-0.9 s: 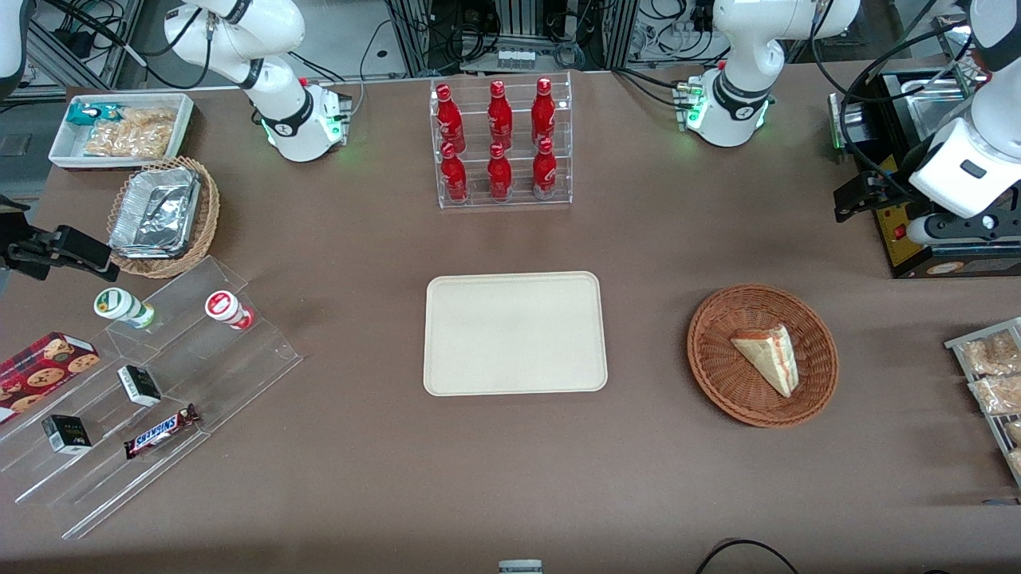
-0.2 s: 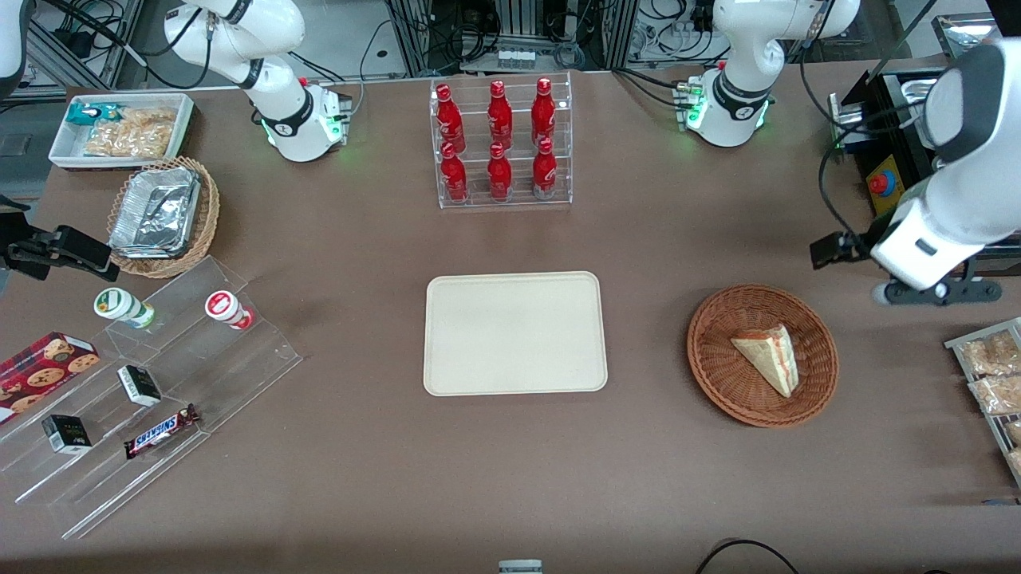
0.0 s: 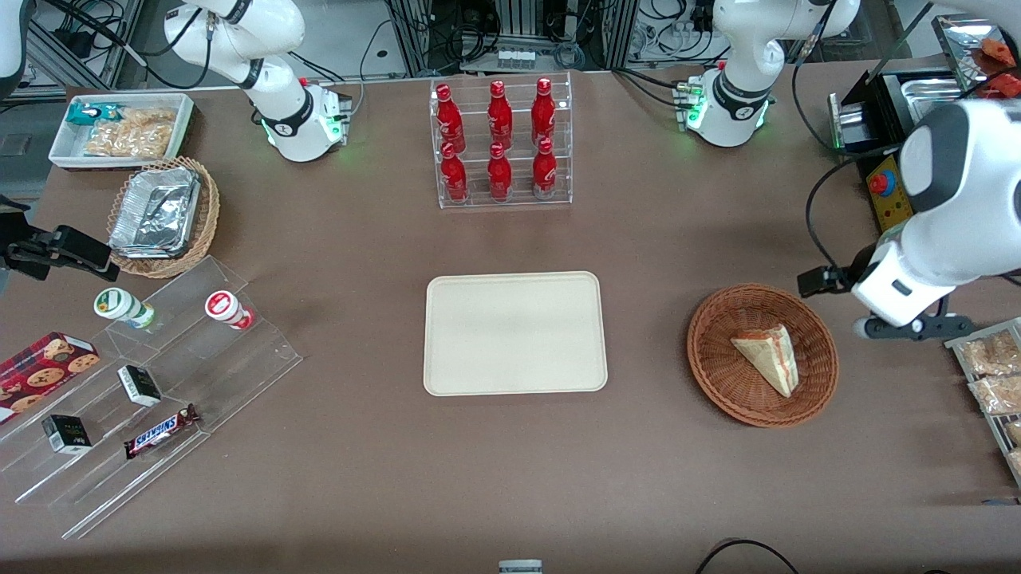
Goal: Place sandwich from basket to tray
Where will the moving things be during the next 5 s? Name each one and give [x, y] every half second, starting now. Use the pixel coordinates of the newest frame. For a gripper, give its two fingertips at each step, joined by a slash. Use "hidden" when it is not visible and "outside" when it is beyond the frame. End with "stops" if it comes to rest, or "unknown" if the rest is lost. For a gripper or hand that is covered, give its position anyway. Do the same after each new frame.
triangular sandwich: [769, 356] [769, 356] [769, 356] [769, 357] [770, 360] [713, 362] [648, 363] [574, 352] [523, 333] [512, 327] [511, 327]
gripper: [804, 293]/[861, 291] [776, 334]/[826, 332] [766, 350]/[804, 329] [760, 356]/[788, 326] [758, 353]/[773, 335] [761, 351]/[767, 346] [670, 343]/[677, 341] [562, 327]/[569, 326] [520, 308]/[526, 307] [511, 309]/[517, 308] [492, 314]/[523, 310]

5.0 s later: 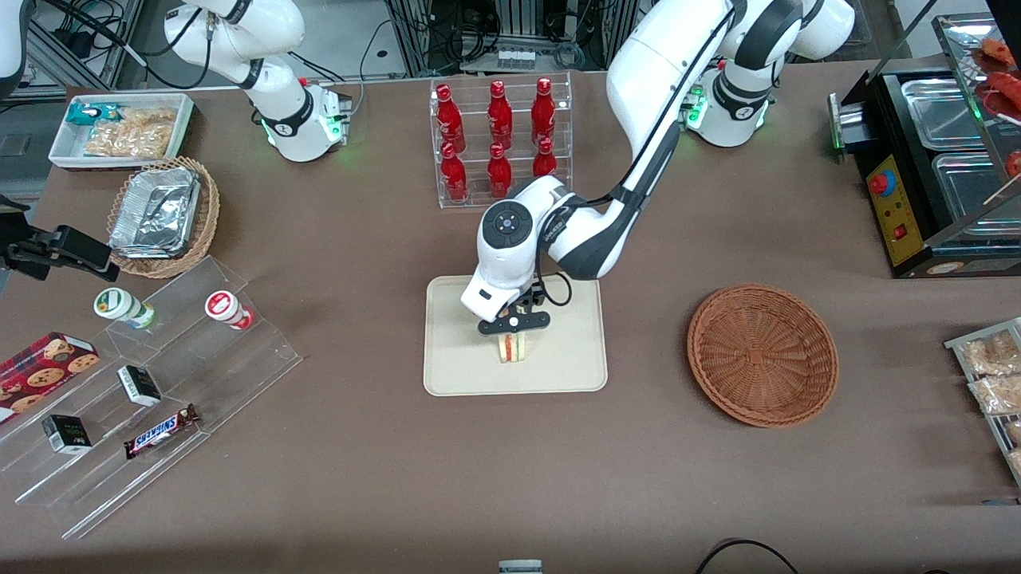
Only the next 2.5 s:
gripper: [491, 315]/[523, 310] [534, 312]/[580, 299] [629, 334]/[678, 319] [731, 306]/[786, 297] [803, 257]/[863, 253] [849, 223]/[913, 224]

